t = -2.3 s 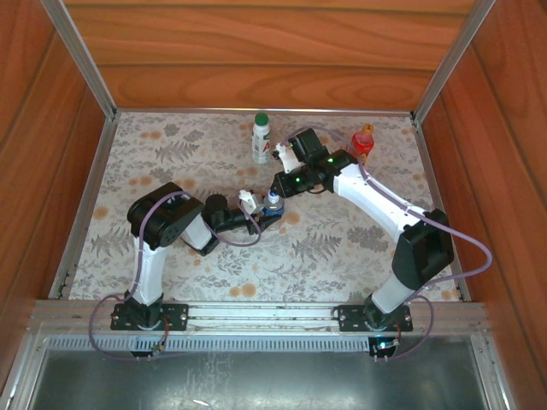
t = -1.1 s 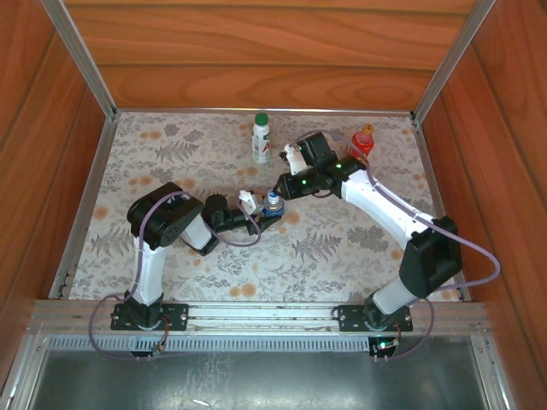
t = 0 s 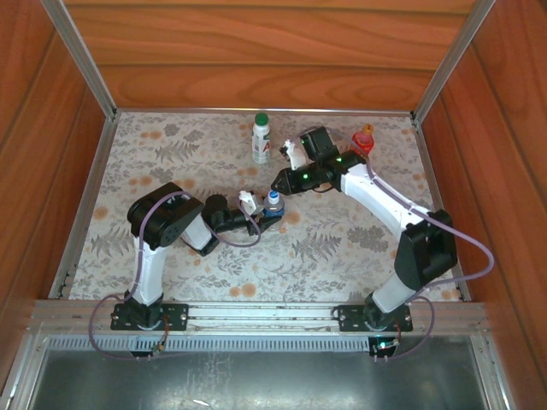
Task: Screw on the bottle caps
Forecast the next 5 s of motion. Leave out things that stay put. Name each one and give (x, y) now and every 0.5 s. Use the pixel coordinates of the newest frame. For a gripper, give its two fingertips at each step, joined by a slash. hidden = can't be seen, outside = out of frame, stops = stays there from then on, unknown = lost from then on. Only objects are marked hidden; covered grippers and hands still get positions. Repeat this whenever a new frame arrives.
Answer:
clear bottle with blue label: (274, 207) (273, 208) (270, 213) (269, 223) (268, 227) (268, 229) (268, 229) (267, 222) (265, 216) (266, 220) (268, 221)
robot's left gripper: (276, 202)/(281, 218) (275, 202)/(281, 218) (273, 208)/(278, 225) (277, 215)/(280, 234) (278, 221)/(280, 240) (277, 222)/(279, 241) (277, 222)/(279, 241) (274, 208)/(278, 227) (267, 199)/(272, 217) (271, 207)/(275, 225) (272, 210)/(275, 229)
robot's right gripper: (272, 188)/(278, 187) (277, 202)/(279, 201) (280, 208)/(292, 196) (284, 236)/(282, 215) (283, 232)/(280, 216) (284, 235)/(280, 220) (283, 234)/(281, 223) (279, 221)/(281, 212) (271, 208)/(281, 208) (279, 221)/(288, 200) (283, 230)/(282, 209)

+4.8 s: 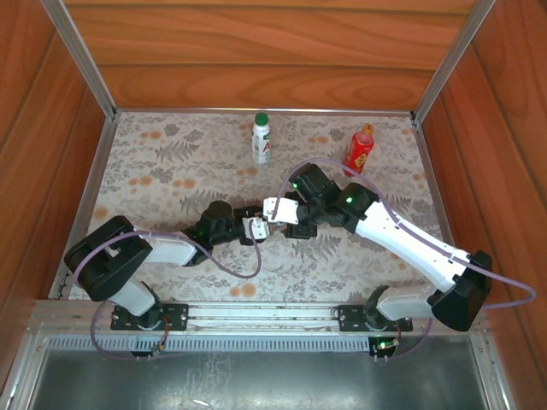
robot's right gripper: (283, 232)/(283, 209) (282, 228)/(281, 214) (280, 226)/(281, 216) (274, 220)/(283, 217) (275, 214)/(290, 203) (283, 230)/(286, 212) (278, 230)/(279, 215) (276, 227)/(278, 217) (271, 220)/(280, 218) (278, 218)/(291, 203) (281, 232)/(283, 212)

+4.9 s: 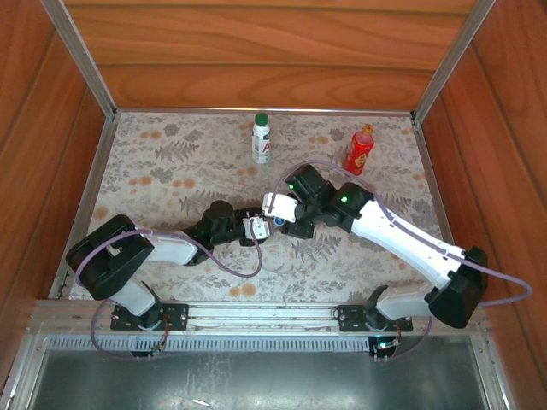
clear bottle with blue label: (268, 221) (268, 221) (267, 220) (267, 219) (267, 218) (270, 216) (279, 208) (287, 176) (288, 163) stops
robot's left gripper: (272, 212)/(275, 230) (273, 211)/(275, 229) (272, 211)/(275, 229) (272, 211)/(275, 229) (273, 208)/(277, 226) (276, 210)/(279, 229) (267, 202)/(276, 233) (235, 203)/(255, 226) (234, 202)/(255, 225) (215, 181)/(240, 199) (166, 172)/(197, 182)
robot's right gripper: (282, 230)/(285, 211) (277, 228)/(279, 214) (277, 223)/(280, 213) (273, 219)/(281, 213) (275, 216)/(288, 201) (266, 210)/(271, 202) (272, 201)/(278, 194) (289, 159)/(297, 156) (283, 151)/(295, 147) (298, 145)/(324, 135) (340, 185)/(371, 183)

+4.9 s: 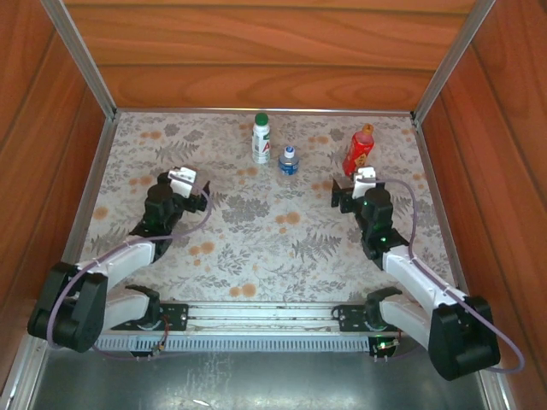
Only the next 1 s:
robot's left gripper: (177, 170)/(207, 182) (145, 182)/(175, 183) (140, 183)/(170, 181)
robot's right gripper: (335, 180)/(367, 177) (349, 186)/(378, 187) (352, 177)/(380, 179)

